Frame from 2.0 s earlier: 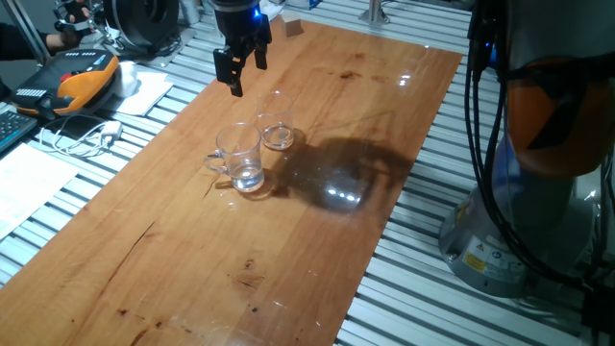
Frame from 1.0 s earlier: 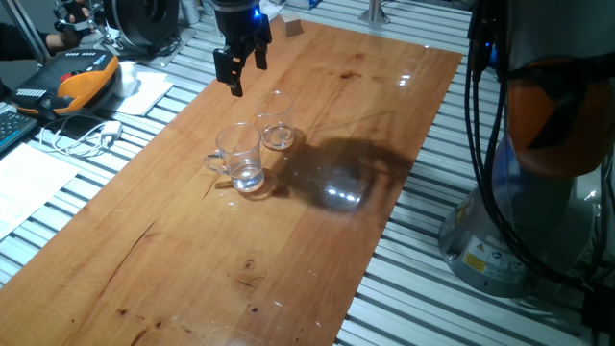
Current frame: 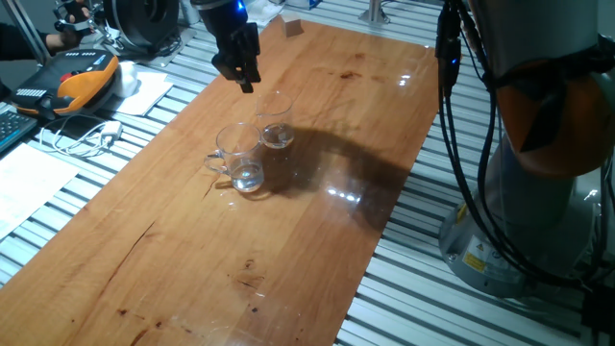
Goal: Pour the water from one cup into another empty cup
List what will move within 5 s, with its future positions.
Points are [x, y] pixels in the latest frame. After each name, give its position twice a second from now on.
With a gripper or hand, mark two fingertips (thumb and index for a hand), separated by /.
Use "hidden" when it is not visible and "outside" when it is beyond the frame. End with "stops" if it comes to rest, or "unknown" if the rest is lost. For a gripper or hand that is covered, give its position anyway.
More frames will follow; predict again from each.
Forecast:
human hand on the left: [60, 13]/[85, 12] [58, 13]/[85, 12] [58, 12]/[85, 12] [58, 12]/[85, 12] [58, 12]/[85, 12] [58, 12]/[84, 12] [58, 12]/[84, 12] [58, 12]/[84, 12] [47, 10]/[71, 5] outside outside

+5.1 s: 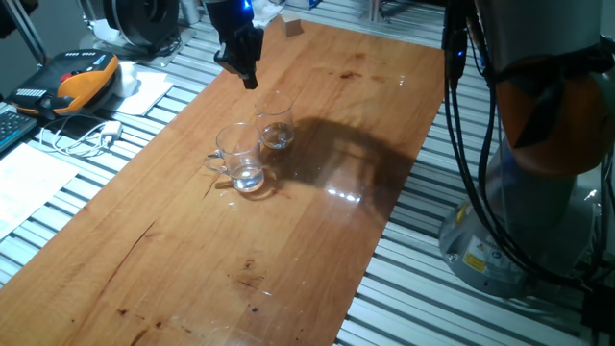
human hand on the right: outside outside [303, 87]/[279, 86] [297, 121]/[258, 119] [292, 126]/[259, 125] [293, 128]/[259, 127] [293, 118]/[262, 114] outside outside outside outside
gripper: [251, 88]/[252, 87] [243, 99]/[252, 91] [235, 116]/[245, 109] [226, 135]/[237, 128] [218, 152]/[237, 140] [218, 158]/[236, 146] [218, 159]/[233, 149] [221, 159]/[231, 151] [220, 160]/[230, 152] [223, 158]/[227, 154] [225, 157]/[227, 154]

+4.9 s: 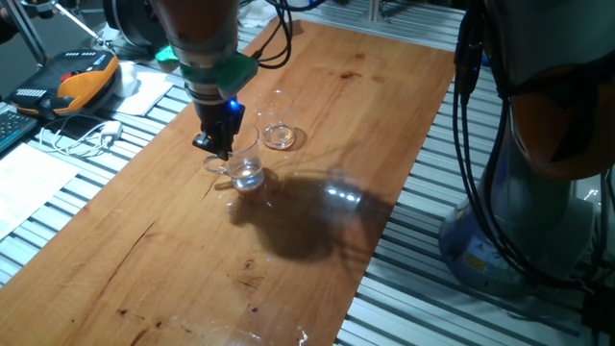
clear glass mug with water: [238, 158] [238, 159] [241, 155] [247, 145] [254, 129] [256, 121] [255, 118] [255, 118] [255, 119] [248, 133] [247, 137]
empty clear glass cup: [275, 121] [275, 121] [275, 121] [277, 121] [283, 120] [288, 117] [289, 111] [287, 108] [287, 110] [282, 114] [280, 114]
human hand on the right: outside outside [328, 46]/[313, 44] [299, 114]/[265, 108] [300, 124]/[269, 118] [304, 124]/[273, 118] [305, 117]/[275, 110] [305, 114]/[272, 108] [305, 115]/[272, 109] [299, 120]/[265, 110] [296, 119]/[263, 111]
gripper: [224, 157]/[226, 154] [226, 153]/[228, 151] [231, 146]/[232, 145] [237, 134]/[239, 132] [246, 112]/[247, 111] [250, 103]/[251, 101] [248, 100]/[249, 99] [248, 100]/[249, 99] [248, 100]/[249, 99] [240, 113]/[241, 112] [236, 126]/[237, 125]

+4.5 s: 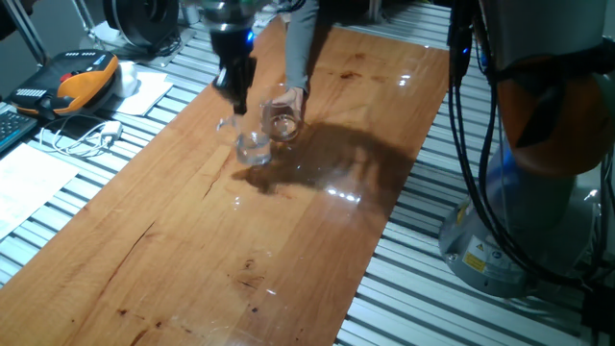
gripper: [242, 110]/[243, 109] [236, 126]/[237, 125] [235, 126]/[236, 125] [235, 126]/[237, 125] [237, 123]/[239, 122] [234, 127]/[236, 126] [234, 127]/[236, 125] [234, 127]/[235, 126] [234, 127]/[235, 126] [234, 127]/[235, 126] [238, 123]/[240, 122]

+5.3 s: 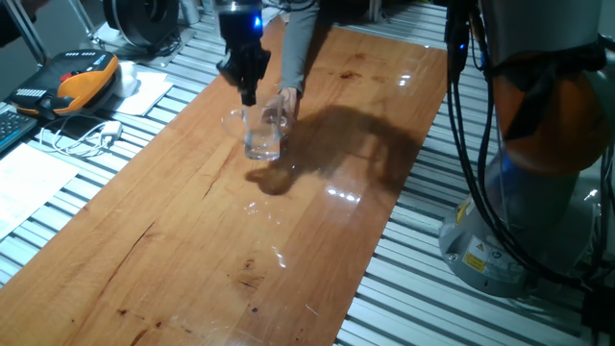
clear glass mug with water: [258, 125] [261, 112] [265, 104] [268, 98] [267, 99] [267, 100] [265, 102] [268, 97] stops
empty clear glass cup: [275, 114] [278, 113] [281, 111] [283, 110] stops
human hand on the right: [291, 118]/[263, 112] [295, 118]/[266, 111] [297, 116]/[269, 109] [299, 114]/[272, 107] stops
gripper: [248, 105]/[250, 104] [252, 88]/[253, 87] [254, 80]/[255, 80] [258, 74]/[260, 74] [259, 74]/[260, 74] [259, 74]/[260, 74] [257, 75]/[259, 75] [260, 70]/[261, 71] stops

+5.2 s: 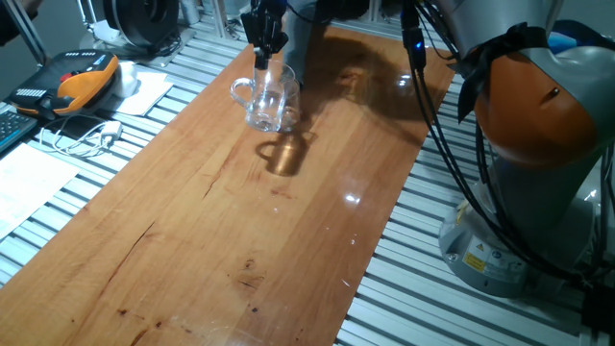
clear glass mug with water: [267, 95] [267, 95] [267, 95] [267, 95] [266, 91] [265, 91] [258, 98] [257, 108] [255, 121] [252, 135] [252, 139]
empty clear glass cup: [283, 105] [283, 105] [283, 105] [283, 105] [283, 106] [282, 108] [278, 114] [274, 122] [275, 119] stops
human hand on the right: [298, 111]/[271, 104] [298, 111]/[271, 104] [298, 111]/[271, 104] [298, 111]/[271, 104] [298, 111]/[271, 104] [297, 113]/[270, 106] [293, 119]/[267, 112] [290, 127]/[263, 119] [290, 124]/[264, 116] [298, 109]/[270, 100] outside
gripper: [260, 68]/[262, 69] [260, 68]/[261, 69] [260, 68]/[261, 69] [260, 67]/[261, 67] [258, 64]/[259, 64] [254, 63]/[256, 64] [247, 72]/[248, 72] [244, 82]/[246, 82] [242, 98]/[244, 97] [239, 113]/[241, 112] [238, 123]/[240, 122]

